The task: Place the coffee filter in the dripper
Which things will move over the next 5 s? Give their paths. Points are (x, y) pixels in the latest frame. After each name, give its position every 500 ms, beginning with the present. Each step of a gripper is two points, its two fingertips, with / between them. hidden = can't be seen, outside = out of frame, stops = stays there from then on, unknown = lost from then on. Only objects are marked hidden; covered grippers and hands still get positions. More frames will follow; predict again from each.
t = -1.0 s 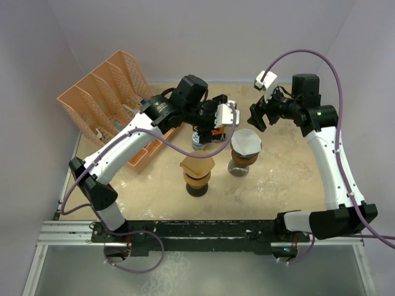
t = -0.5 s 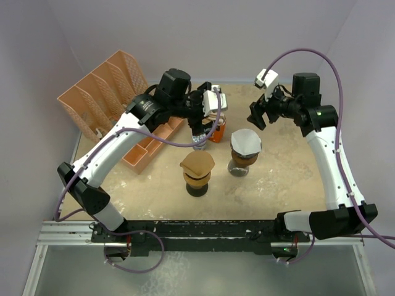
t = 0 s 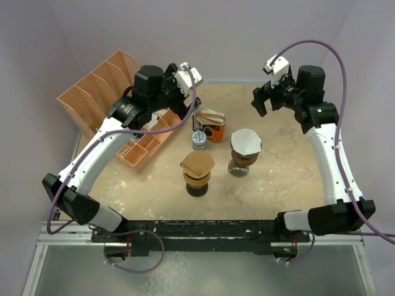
robot's left gripper: (182, 84)/(198, 106) (131, 81)/(157, 88) (109, 101)/(135, 101) (104, 101)/(130, 99) (92, 94)/(121, 92) (95, 94)/(123, 92) (96, 94)/(125, 92) (93, 97)/(121, 94) (94, 98)/(122, 95) stops
robot's right gripper: (253, 102)/(273, 86) (269, 79)/(293, 71) (270, 80)/(295, 77) (283, 73)/(311, 70) (287, 79)/(316, 76) (290, 78)/(321, 75) (286, 79)/(317, 75) (287, 81)/(317, 76) stops

